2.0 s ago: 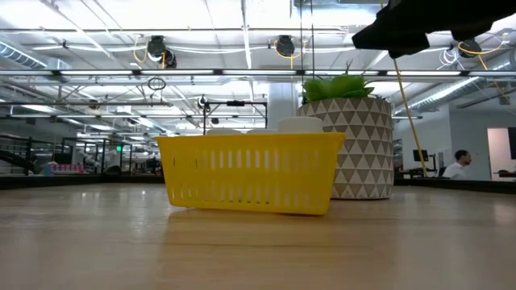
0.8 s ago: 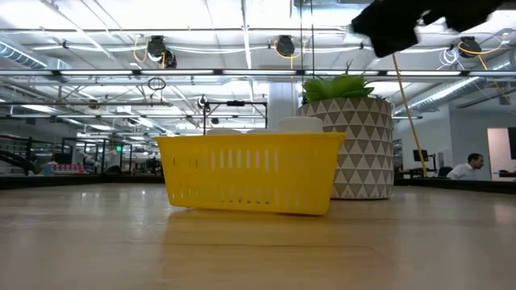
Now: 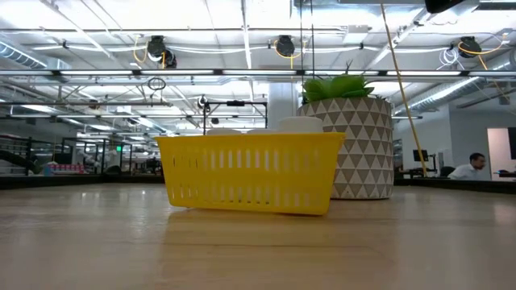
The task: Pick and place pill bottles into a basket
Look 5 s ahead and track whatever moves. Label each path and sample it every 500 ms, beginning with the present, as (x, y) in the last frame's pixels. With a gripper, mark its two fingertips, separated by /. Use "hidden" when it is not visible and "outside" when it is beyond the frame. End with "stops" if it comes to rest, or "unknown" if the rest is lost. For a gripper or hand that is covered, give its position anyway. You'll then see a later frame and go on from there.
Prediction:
robot's right gripper: outside outside outside outside outside outside outside/(427, 3) outside outside outside outside/(439, 2)

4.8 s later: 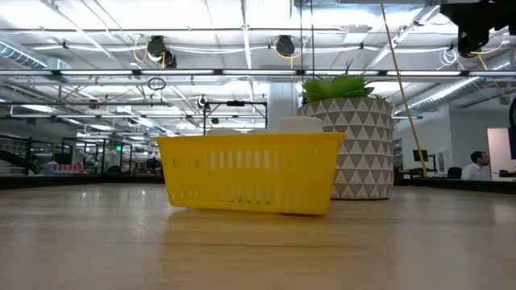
robot's right gripper: outside (457, 1)/(437, 20) (467, 23)/(443, 41) outside outside outside outside outside outside outside outside

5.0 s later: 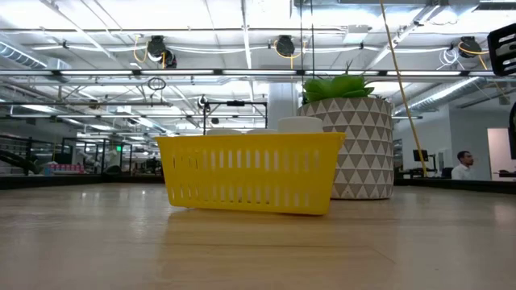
robot's left gripper: outside (60, 17)/outside outside outside outside outside outside outside outside outside outside

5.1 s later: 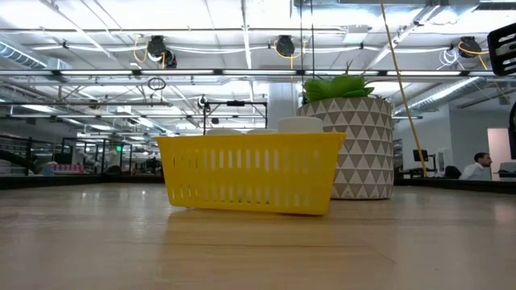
white pill bottle: hidden hidden hidden hidden hidden hidden hidden (23, 39) (50, 12) (69, 2) hidden
robot's left gripper: outside outside outside outside outside outside outside outside (72, 13)/outside outside outside

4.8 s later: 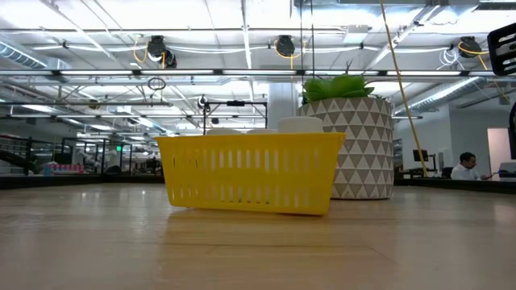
black slotted spatula: (505, 49) (505, 49) (504, 42) (502, 32) hidden hidden hidden hidden hidden hidden hidden

